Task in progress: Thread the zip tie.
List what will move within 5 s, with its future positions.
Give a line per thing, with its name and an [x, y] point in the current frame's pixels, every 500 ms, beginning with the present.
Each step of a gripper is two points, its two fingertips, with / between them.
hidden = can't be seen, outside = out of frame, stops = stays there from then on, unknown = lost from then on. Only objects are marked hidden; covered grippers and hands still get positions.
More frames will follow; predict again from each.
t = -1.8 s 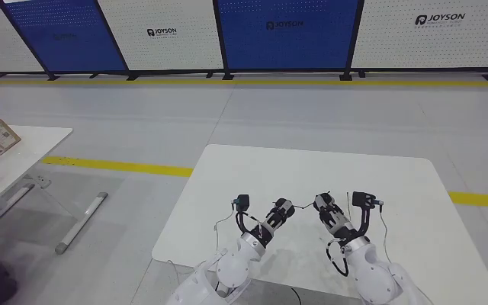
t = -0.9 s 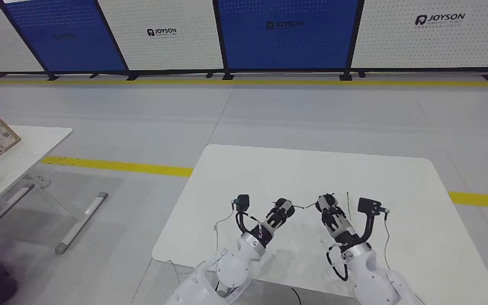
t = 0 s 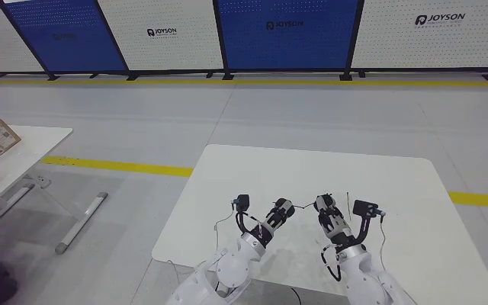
robot's right gripper: [316, 196]/[317, 196] [316, 197]/[316, 197] [315, 197]/[315, 197] [317, 198]/[317, 198] [317, 197]/[317, 197] [317, 197]/[317, 197] [313, 198]/[313, 198] [311, 198]/[311, 198] [321, 200]/[321, 200] [326, 199]/[326, 199] [319, 198]/[319, 198]

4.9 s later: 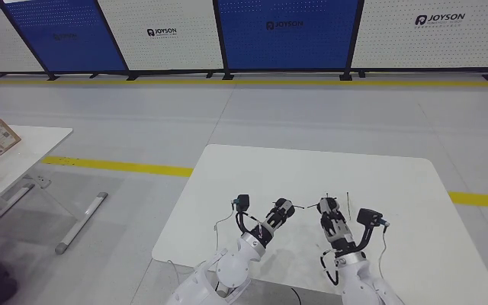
robot's right gripper: [320, 198]/[321, 198] [319, 199]/[320, 199] [317, 198]/[317, 198] [316, 200]/[316, 200] [314, 199]/[314, 199] [312, 200]/[312, 200] [316, 201]/[316, 201] [316, 201]/[317, 201] [313, 200]/[317, 201] [309, 202]/[313, 202] [309, 204]/[314, 205]

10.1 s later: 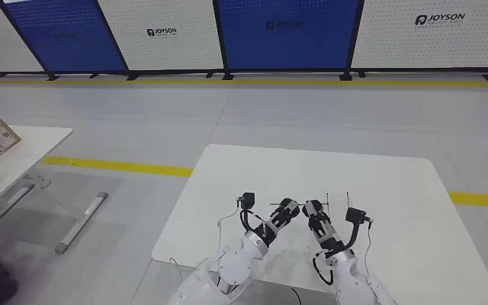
robot's right gripper: [306, 201]/[306, 201] [305, 201]/[305, 201] [306, 199]/[308, 199] [308, 198]/[317, 199] [309, 198]/[310, 198] [306, 200]/[306, 200] [304, 201]/[318, 201] [313, 199]/[314, 199] [311, 200]/[311, 200] [316, 199]/[316, 199] [318, 199]/[318, 199]

